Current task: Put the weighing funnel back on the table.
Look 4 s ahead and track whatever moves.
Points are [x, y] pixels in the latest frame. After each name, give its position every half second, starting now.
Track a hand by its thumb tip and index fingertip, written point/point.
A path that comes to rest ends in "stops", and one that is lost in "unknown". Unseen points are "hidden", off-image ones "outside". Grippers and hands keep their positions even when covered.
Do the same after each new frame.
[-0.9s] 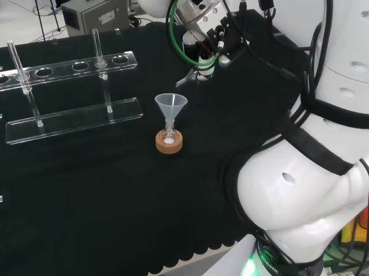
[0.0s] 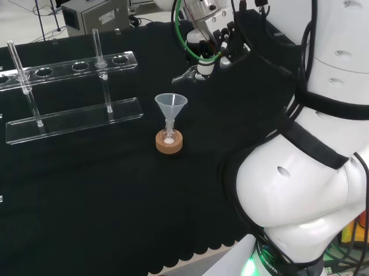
clear glass weighing funnel: [187, 75] [185, 83] [182, 92] [178, 98] [174, 102] [172, 106] stops
robot hand: [200, 77]/[193, 65] [196, 86]/[190, 74] [193, 95]/[186, 83] [189, 101]/[182, 89] [185, 105]/[179, 94] [183, 108]/[176, 96] [183, 108]/[176, 97] [185, 108]/[178, 96] [189, 108]/[180, 94]

